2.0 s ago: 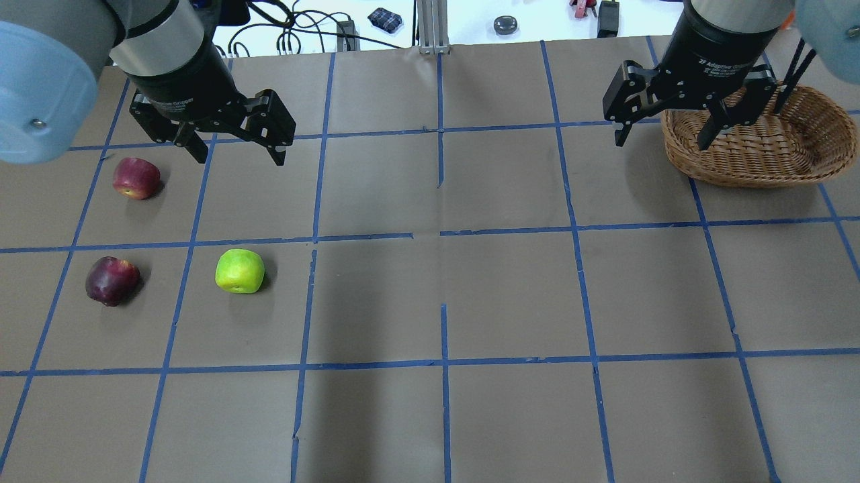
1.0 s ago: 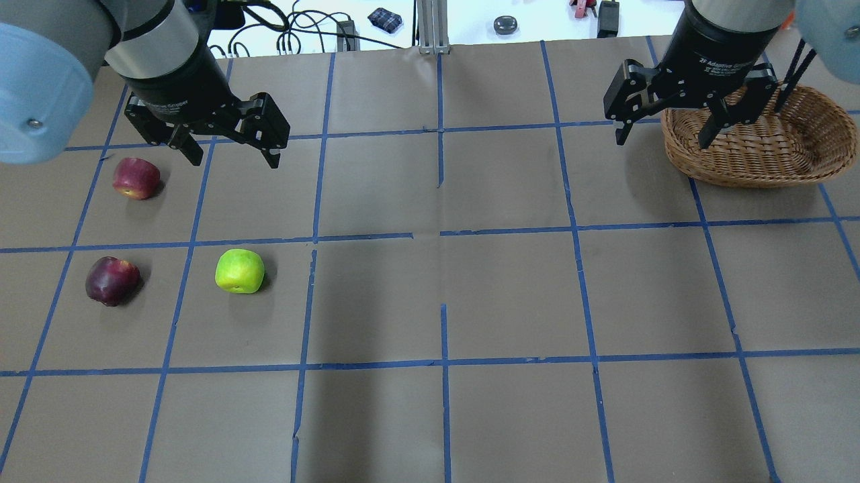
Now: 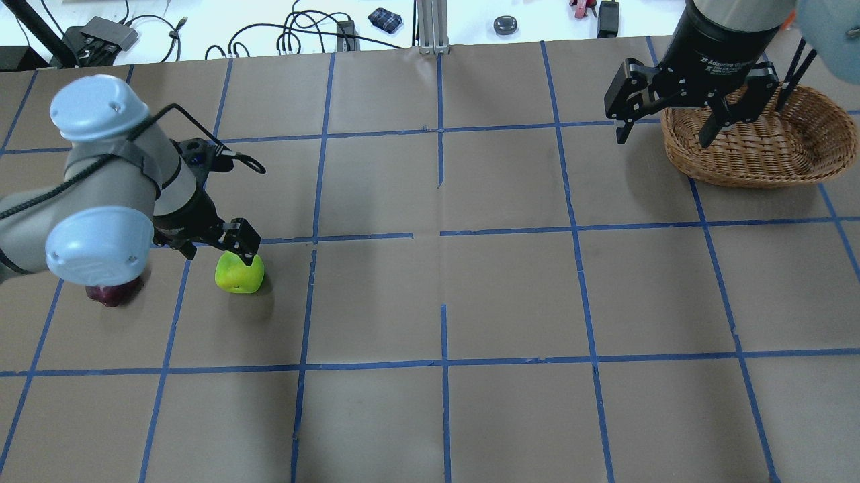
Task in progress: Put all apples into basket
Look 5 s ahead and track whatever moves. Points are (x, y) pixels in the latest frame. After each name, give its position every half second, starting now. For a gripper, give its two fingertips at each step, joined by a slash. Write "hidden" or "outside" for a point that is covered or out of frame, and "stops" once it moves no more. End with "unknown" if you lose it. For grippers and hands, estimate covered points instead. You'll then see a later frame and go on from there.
green apple: (241, 271) (241, 271) (240, 270) (240, 266) (279, 240) (387, 217) (438, 220) (447, 223) stops
robot's left gripper: (196, 254)/(249, 258) (211, 275)/(259, 281) (216, 269)/(262, 275) (219, 261)/(260, 264) (269, 229)/(311, 219) (387, 225)/(422, 202) (426, 234)/(459, 210) (402, 219)/(444, 193) (280, 199)/(333, 187) (145, 207)/(199, 215) (82, 244)/(125, 263)
robot's right gripper: (622, 138)/(698, 142) (620, 137)/(695, 141) (617, 138)/(691, 142) (615, 142)/(688, 145) (616, 144)/(689, 148) (627, 142)/(699, 147) (643, 147)/(711, 154) (634, 141)/(699, 151) (562, 169)/(616, 191) (476, 185)/(518, 213) (447, 188)/(481, 220)

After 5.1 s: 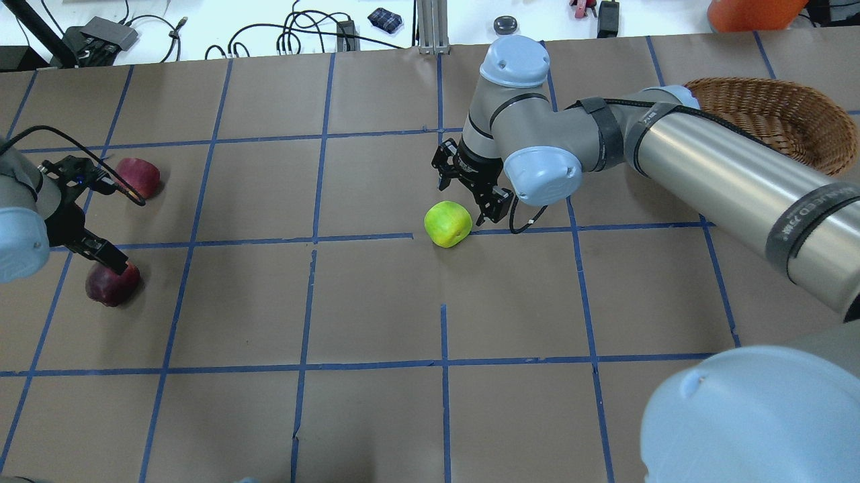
green apple: (447, 223) (447, 223) (447, 221) (506, 178) (620, 157) (733, 137) (799, 132) (801, 137) (799, 136) stops
dark purple-red apple: (113, 280) (113, 280) (116, 280) (152, 264) (263, 246) (373, 228) (438, 219) stops
robot's left gripper: (81, 247)/(123, 267) (93, 266)/(131, 287) (102, 270)/(134, 286) (134, 255)/(171, 262) (250, 231)/(289, 229) (371, 225)/(408, 210) (419, 227)/(453, 209) (406, 222)/(448, 200) (308, 190)/(356, 179) (163, 159)/(211, 167) (104, 146)/(145, 161)
robot's right gripper: (446, 189)/(480, 221) (435, 208)/(468, 238) (435, 215)/(460, 238) (491, 169)/(520, 191) (639, 127)/(677, 141) (747, 129)/(790, 133) (776, 134)/(818, 134) (777, 138)/(822, 137) (769, 121)/(825, 120) (608, 107)/(662, 113) (473, 148)/(523, 156)

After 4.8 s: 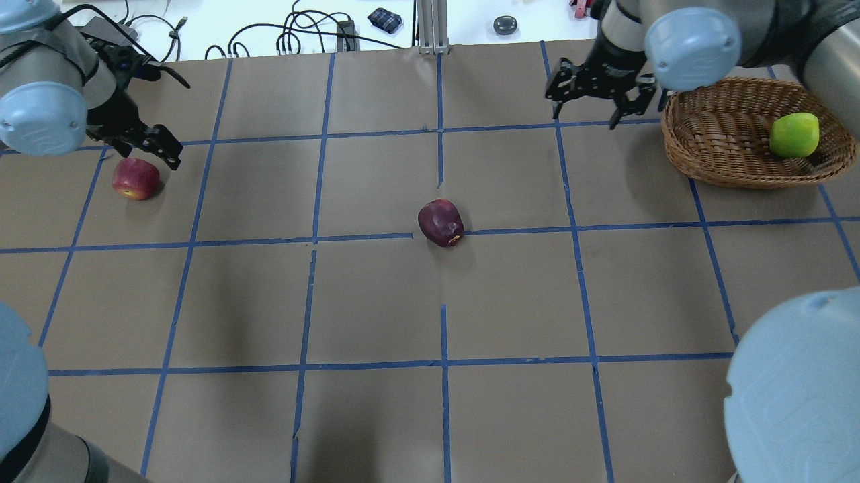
green apple: (794, 134) (794, 134) (794, 134) (794, 134) (794, 134) (794, 134) hidden hidden (807, 135) (808, 138) (810, 145)
dark purple-red apple: (442, 221) (442, 221) (442, 221) (444, 222) (444, 224) (457, 218) (508, 188) (662, 146) (772, 128) (771, 132) (764, 133)
red apple: (137, 178) (137, 178) (137, 178) (137, 178) (146, 183) (216, 200) (297, 211) (386, 228) (443, 241) (448, 238) (449, 237)
robot's left gripper: (116, 149)/(160, 163) (99, 152)/(138, 168) (110, 169)/(147, 182) (116, 174)/(149, 186) (136, 186)/(166, 192) (206, 209)/(241, 207) (286, 216)/(325, 208) (395, 232)/(430, 214) (428, 249)/(462, 228) (419, 225)/(462, 200) (371, 197)/(425, 178)
robot's right gripper: (524, 127)/(575, 138) (433, 168)/(483, 169) (423, 202)/(470, 194) (421, 218)/(467, 211) (415, 224)/(461, 216) (432, 231)/(476, 221) (495, 181)/(534, 176) (672, 127)/(718, 125) (753, 127)/(798, 122) (746, 130)/(788, 126) (738, 132)/(779, 129)

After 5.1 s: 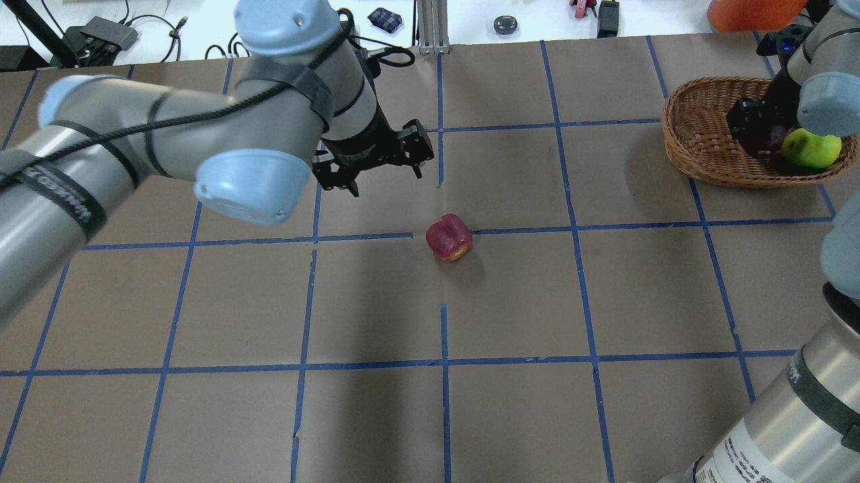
red apple: (449, 237) (449, 237) (449, 237) (449, 237) (449, 237) (449, 238) (450, 240) (450, 240) (458, 228) (468, 213) (635, 108)
robot's left gripper: (360, 193)/(416, 175) (245, 183)/(312, 182) (195, 175)/(265, 181) (184, 165)/(253, 169) stops
robot's right gripper: (737, 133)/(779, 129) (737, 128)/(788, 123) (657, 114)/(710, 107) (513, 159)/(563, 148) (455, 198)/(502, 183) (432, 228)/(477, 210) (430, 251)/(475, 234) (425, 248)/(470, 232) (428, 240)/(470, 226) (470, 183)/(508, 175) (627, 95)/(670, 97)

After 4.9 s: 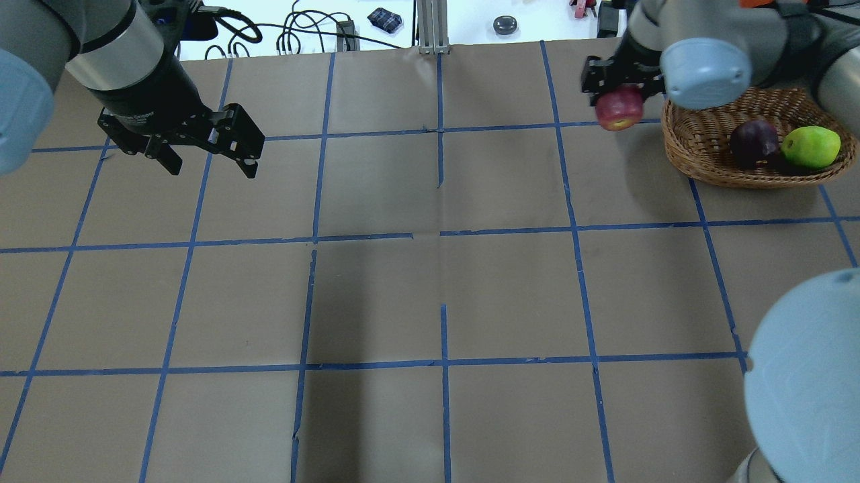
red apple: (619, 107) (709, 110) (723, 126) stops
robot's right gripper: (596, 102)/(637, 103) (700, 101)/(743, 106) (700, 118)/(741, 122) (698, 115)/(749, 120) (699, 103)/(759, 107) (653, 143)/(722, 147) (607, 162)/(678, 164) (622, 152)/(698, 155) (628, 151)/(706, 153) (628, 154)/(708, 157) (619, 156)/(698, 159)

